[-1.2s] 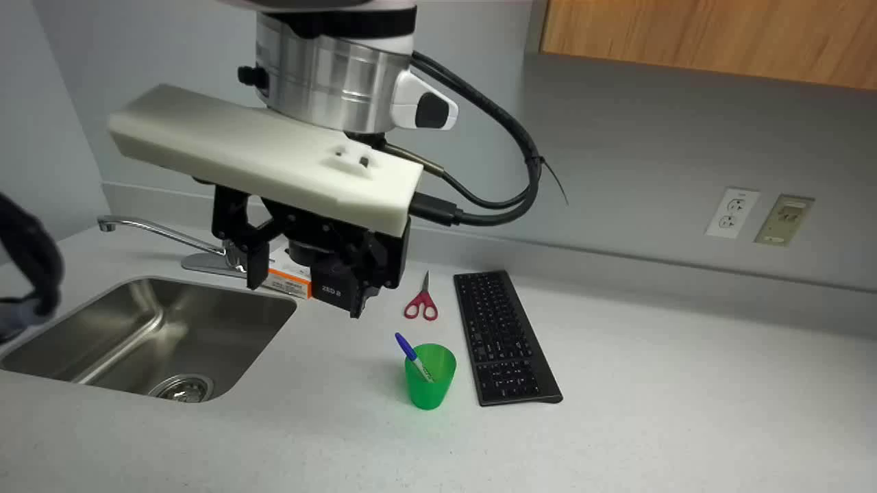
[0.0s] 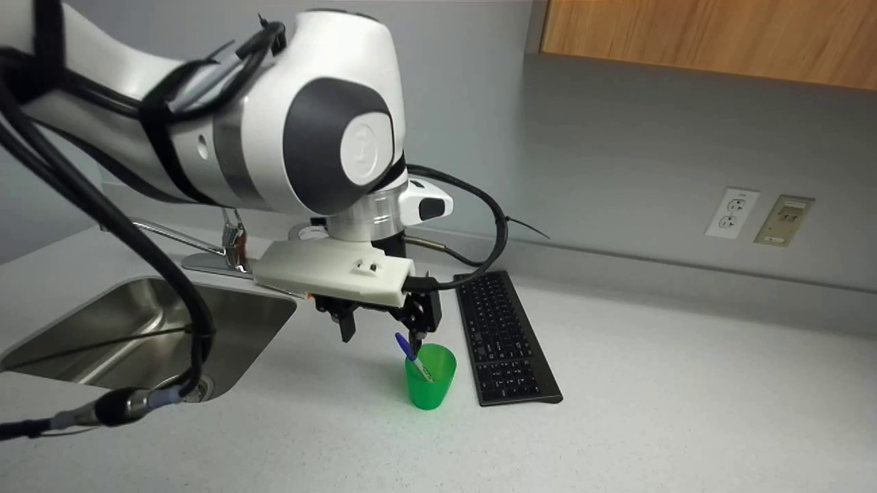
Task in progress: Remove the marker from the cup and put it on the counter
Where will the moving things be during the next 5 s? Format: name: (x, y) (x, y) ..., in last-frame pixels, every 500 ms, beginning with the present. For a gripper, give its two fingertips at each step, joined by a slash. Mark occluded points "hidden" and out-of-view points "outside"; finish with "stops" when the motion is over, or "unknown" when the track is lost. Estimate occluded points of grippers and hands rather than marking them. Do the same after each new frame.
blue-capped marker: (414, 357) (414, 357) (414, 357) (414, 356) (414, 355) (417, 352) (412, 341) (372, 322) (312, 317) (315, 340) (338, 338)
black robot gripper: (347, 341)/(414, 355) (347, 337)/(409, 350) (347, 332)/(404, 346) (367, 338)/(407, 349) (390, 345)/(411, 353) (408, 347)/(418, 350) (406, 333)/(414, 333) (363, 310)/(372, 312) (303, 307)/(314, 308) (301, 327)/(319, 330) (300, 326)/(345, 337)

